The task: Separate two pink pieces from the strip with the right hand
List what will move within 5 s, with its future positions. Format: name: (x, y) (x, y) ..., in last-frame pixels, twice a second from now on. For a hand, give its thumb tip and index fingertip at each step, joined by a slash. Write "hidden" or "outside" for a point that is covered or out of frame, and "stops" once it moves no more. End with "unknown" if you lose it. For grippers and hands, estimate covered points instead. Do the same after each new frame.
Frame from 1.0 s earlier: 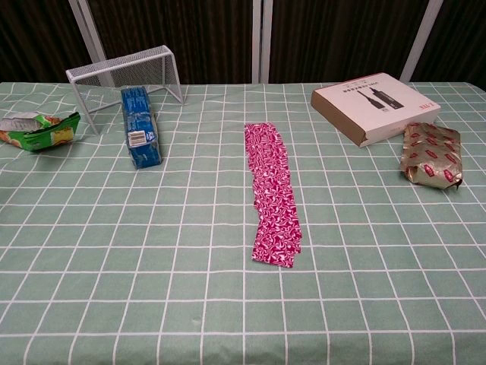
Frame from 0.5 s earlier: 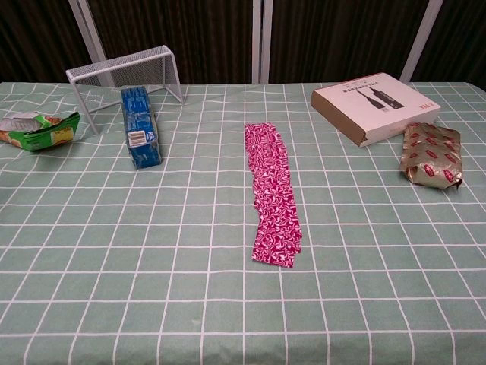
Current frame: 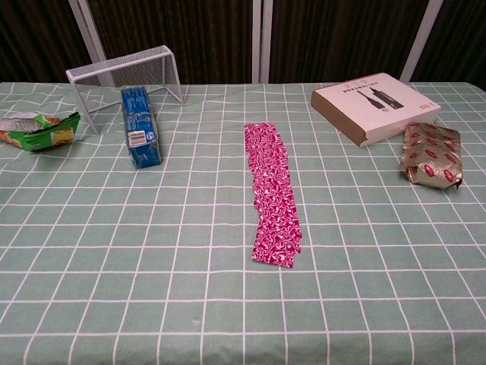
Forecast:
pink patterned card: (275, 244) (275, 244) (275, 244) (276, 244) (286, 243) (314, 231) (347, 214) (388, 212) (404, 211) hidden hidden
pink patterned card: (279, 236) (279, 236) (279, 236) (279, 236) (283, 234) (297, 222) (305, 202) stops
right robot hand: outside (484, 205)/(450, 135) (425, 267)/(334, 202) (366, 277)/(290, 222) (366, 285)/(294, 231) (399, 281)/(324, 227) (433, 267)/(360, 216) (471, 258)/(400, 211) (457, 240)/(382, 191) (381, 233)/(317, 189) (368, 238)/(308, 198)

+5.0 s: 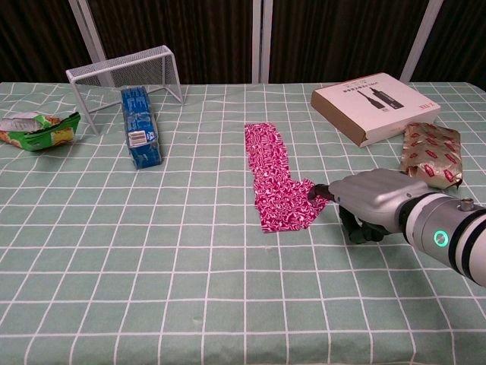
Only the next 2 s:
pink patterned card: (305, 202) (315, 210) (355, 235) (385, 261) (393, 267)
right robot hand: (368, 238)/(308, 198) (392, 248)/(324, 208) (448, 280)/(362, 231) (484, 302)/(390, 245) (484, 259)/(390, 197)

